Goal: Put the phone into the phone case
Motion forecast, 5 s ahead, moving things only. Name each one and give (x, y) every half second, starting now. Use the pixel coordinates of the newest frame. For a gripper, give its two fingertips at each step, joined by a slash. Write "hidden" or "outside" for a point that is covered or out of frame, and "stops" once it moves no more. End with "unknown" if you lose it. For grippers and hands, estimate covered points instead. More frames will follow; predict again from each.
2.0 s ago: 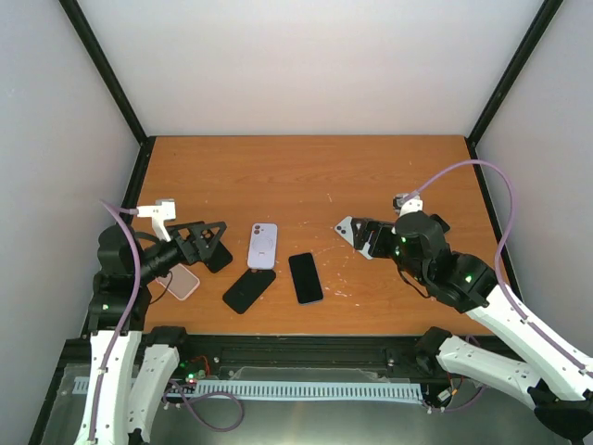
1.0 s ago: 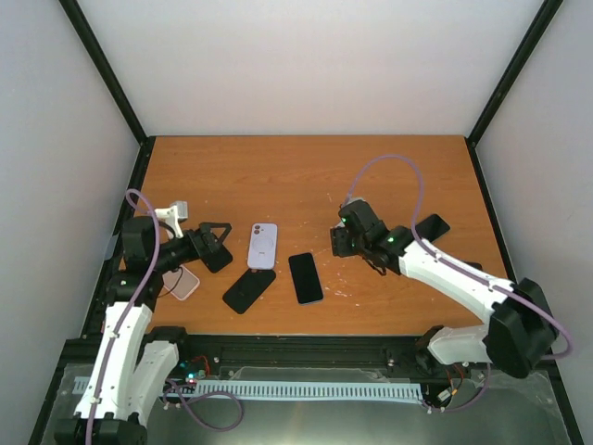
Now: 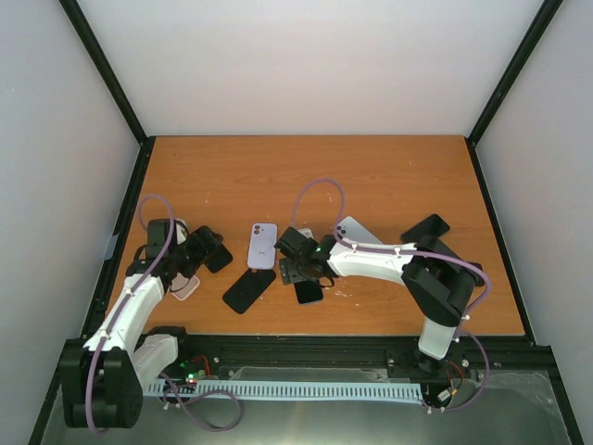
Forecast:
black-screen phone with blue edge: (306, 278) (306, 278) (306, 277) (314, 278) (330, 270) (344, 257) (337, 266) (327, 270) (318, 269) (313, 272) (313, 273)
black phone case: (213, 248) (213, 248) (213, 248) (214, 247) (224, 241) (257, 246) (293, 263) (311, 273) stops
robot's left gripper: (201, 258)/(220, 237) (188, 259)/(202, 241) (188, 258)/(199, 243) (192, 251)/(197, 244) (200, 234)/(200, 234) (245, 242)/(245, 242) (292, 263)/(292, 263) (297, 267)/(304, 264) (275, 265)/(298, 251) (266, 260)/(290, 245) (267, 263)/(290, 250)
robot's right gripper: (286, 272)/(315, 266) (289, 276)/(317, 269) (292, 276)/(316, 269) (299, 276)/(323, 269) (317, 263)/(342, 260) (332, 247)/(358, 246) (328, 257)/(352, 258) (314, 261)/(337, 264) (305, 260)/(327, 265) (301, 263)/(322, 269) (301, 264)/(323, 269)

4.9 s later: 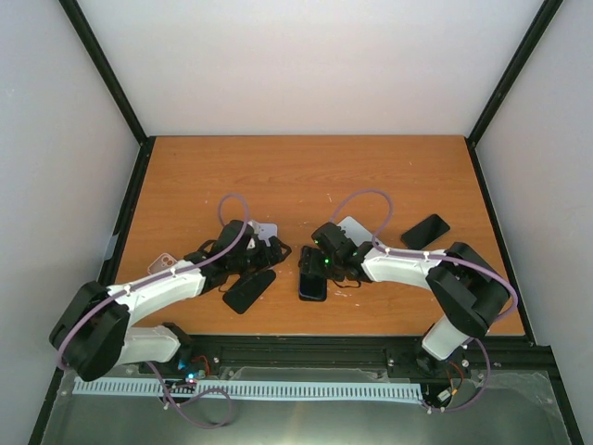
black-screen phone with blue edge: (313, 273) (313, 274) (313, 275) (313, 275) (313, 275) (312, 274) (311, 274) (308, 274) (306, 274) (303, 274) (298, 268)
black phone case: (312, 275) (312, 275) (312, 275) (312, 275) (312, 275) (312, 274) (311, 274) (308, 274) (306, 274) (303, 274) (298, 268)
robot's left gripper: (267, 263)/(290, 249) (270, 267)/(291, 255) (288, 268)/(300, 262) (295, 270)/(301, 267) (298, 270)/(302, 268) (300, 272)/(303, 271) (299, 274)/(304, 272) (296, 276)/(302, 273) (294, 276)/(302, 273) (293, 278)/(305, 273) (277, 265)/(294, 257)
robot's right gripper: (301, 263)/(323, 268) (300, 262)/(327, 268) (315, 265)/(332, 269) (317, 271)/(329, 273) (317, 273)/(328, 275) (315, 271)/(325, 274) (315, 271)/(324, 274) (312, 267)/(320, 272) (307, 268)/(313, 273) (307, 273)/(310, 275) (303, 268)/(305, 269)

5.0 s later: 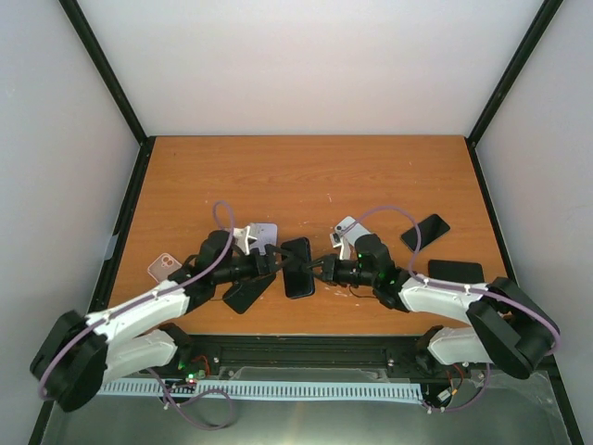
black-screen phone with blue edge: (297, 268) (293, 266) (292, 268) (291, 270) (290, 271) (292, 268) (296, 260) (300, 247) (301, 246) (298, 255) (295, 264)
black phone case: (297, 268) (293, 266) (292, 268) (291, 270) (290, 271) (292, 268) (296, 260) (300, 247) (301, 246) (298, 255) (295, 264)
robot's left gripper: (276, 263)/(293, 256) (270, 257)/(277, 257) (277, 257)/(273, 260) (272, 254)/(270, 255) (273, 252)/(273, 252) (276, 252)/(277, 252) (277, 257)/(279, 255) (285, 267)/(286, 264) (285, 267)/(285, 267) (281, 264)/(284, 262) (284, 249)/(284, 248)
robot's right gripper: (303, 267)/(304, 268) (298, 259)/(298, 260) (299, 266)/(298, 266) (300, 270)/(298, 271) (298, 270)/(297, 270) (297, 273)/(297, 273) (301, 264)/(301, 265) (307, 248)/(308, 249) (307, 247)/(308, 248) (303, 257)/(304, 257) (300, 265)/(301, 266)

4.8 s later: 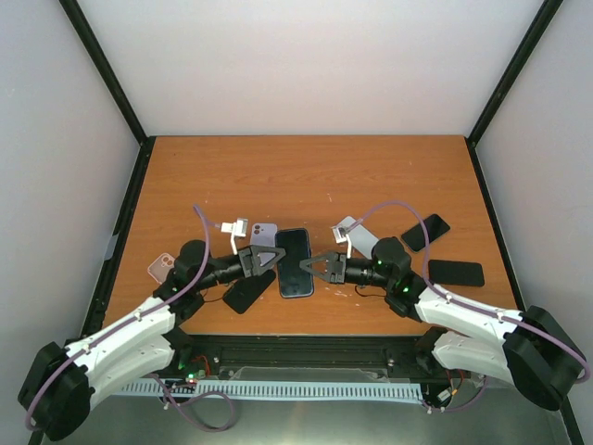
black-screen phone with blue edge: (295, 263) (295, 267) (296, 271) (296, 273) (296, 262) (293, 255) (299, 246) (302, 244) (303, 256) (308, 268) (313, 280)
black phone case: (295, 263) (295, 267) (296, 271) (296, 273) (296, 262) (293, 255) (299, 246) (302, 244) (303, 256) (308, 268) (313, 280)
robot's left gripper: (282, 252)/(284, 251) (285, 249)/(285, 249) (288, 259)/(288, 260) (288, 257)/(288, 257) (285, 245)/(285, 245) (282, 240)/(282, 240) (280, 260)/(285, 255) (287, 265)/(288, 264) (275, 264)/(288, 256) (245, 254)/(273, 242) (238, 254)/(270, 245)
robot's right gripper: (300, 264)/(301, 264) (302, 263)/(306, 263) (307, 250)/(310, 251) (309, 251)/(312, 252) (305, 269)/(311, 270) (306, 274)/(307, 274) (311, 264)/(311, 264) (310, 263)/(311, 264) (311, 270)/(312, 271) (317, 291)/(319, 292) (318, 284)/(333, 289)

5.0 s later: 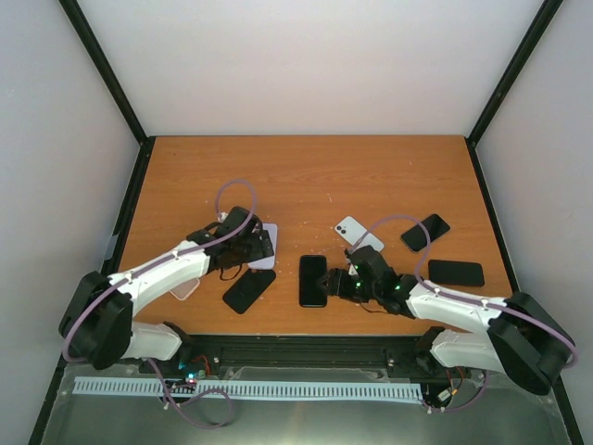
lavender phone case: (262, 246) (263, 245) (265, 244) (275, 241) (283, 238) (282, 240) (288, 249) (280, 257) (273, 261) (275, 262) (284, 263)
robot's left gripper: (238, 254)/(270, 244) (244, 250)/(276, 245) (248, 247)/(273, 245) (266, 242)/(285, 234) (281, 243)/(293, 233) (281, 248)/(292, 237) (279, 251)/(291, 240) (276, 261)/(289, 248) (263, 267)/(284, 250) (256, 267)/(274, 257) (269, 272)/(285, 262)
robot's right gripper: (318, 282)/(334, 287) (325, 259)/(355, 262) (325, 267)/(354, 269) (306, 258)/(319, 262) (283, 259)/(288, 262) (284, 258)/(285, 258) (284, 258)/(284, 258) (286, 254)/(287, 254) (282, 239)/(283, 239) (301, 226)/(322, 223) (338, 237)/(368, 228)

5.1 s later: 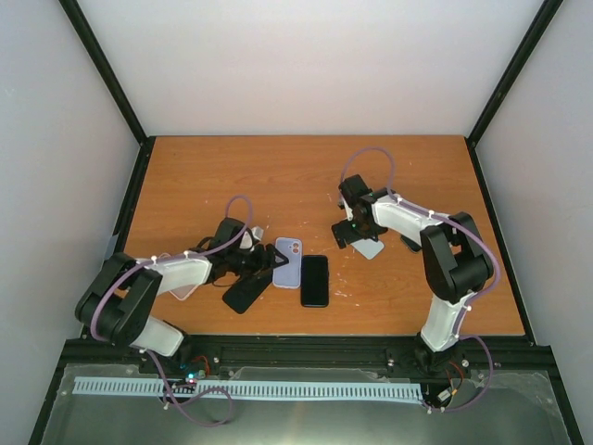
pale blue phone: (359, 237) (359, 237) (358, 237) (351, 243) (320, 250) (301, 255) (297, 262) (294, 262) (293, 254) (291, 253) (296, 262)
robot's left gripper: (273, 271)/(288, 261) (269, 264)/(289, 252) (262, 259)/(283, 248) (260, 253)/(279, 243) (263, 234)/(280, 225) (274, 236)/(284, 229) (281, 238)/(282, 238) (278, 242)/(279, 241) (273, 239)/(274, 238) (268, 243)/(271, 236) (251, 244)/(267, 221)
robot's right gripper: (341, 242)/(370, 231) (346, 244)/(374, 232) (347, 243)/(368, 234) (342, 244)/(364, 239) (310, 255)/(328, 245) (293, 264)/(307, 248) (291, 268)/(305, 251) (290, 273)/(302, 254) (290, 270)/(299, 255) (294, 262)/(296, 259) (300, 259)/(302, 257)

